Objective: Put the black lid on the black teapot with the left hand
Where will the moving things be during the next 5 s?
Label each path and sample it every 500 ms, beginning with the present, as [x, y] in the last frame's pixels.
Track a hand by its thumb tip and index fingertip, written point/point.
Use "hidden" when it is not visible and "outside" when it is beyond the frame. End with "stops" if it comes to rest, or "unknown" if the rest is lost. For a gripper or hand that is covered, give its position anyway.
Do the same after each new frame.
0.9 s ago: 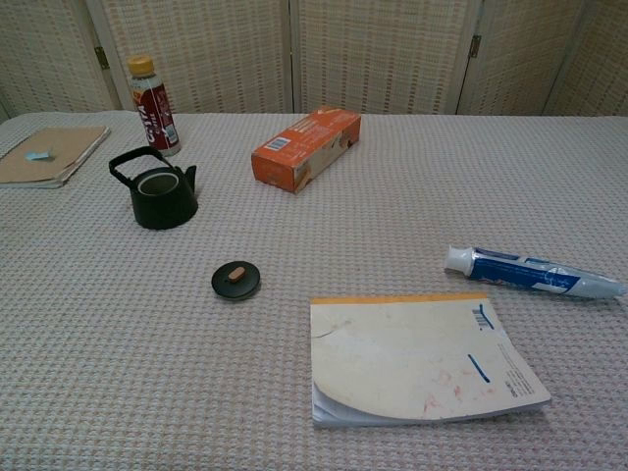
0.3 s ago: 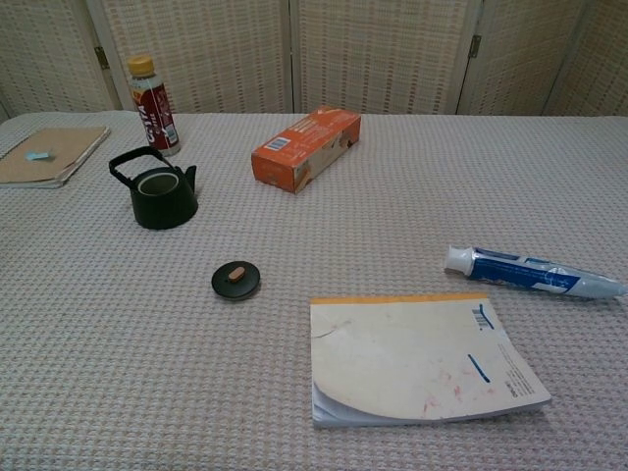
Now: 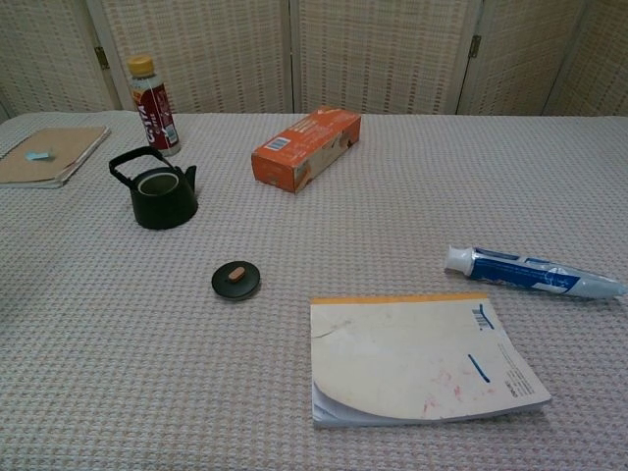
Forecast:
black teapot lid with wooden knob: [235, 280] [235, 280] [235, 280] [235, 280] [235, 280] [234, 277] [228, 284] [221, 277] [198, 233] [162, 180] [157, 176]
left robot hand: outside [72, 255]/[132, 199] [165, 288]/[238, 233] [196, 295]/[259, 253] [208, 302]/[262, 268] [211, 302]/[255, 274] [209, 303]/[253, 276] [203, 294]/[242, 267] [182, 252]/[216, 223] [147, 195]/[178, 171] [141, 190]/[166, 163]

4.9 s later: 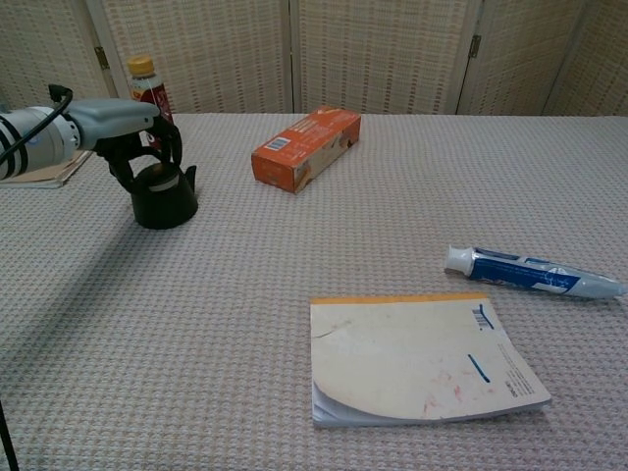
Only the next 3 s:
left robot hand: [140, 190]/[166, 163] [143, 188]/[166, 162] [144, 188]/[174, 147] [141, 204]/[173, 165] [139, 210]/[171, 173] [66, 170]/[90, 122] outside

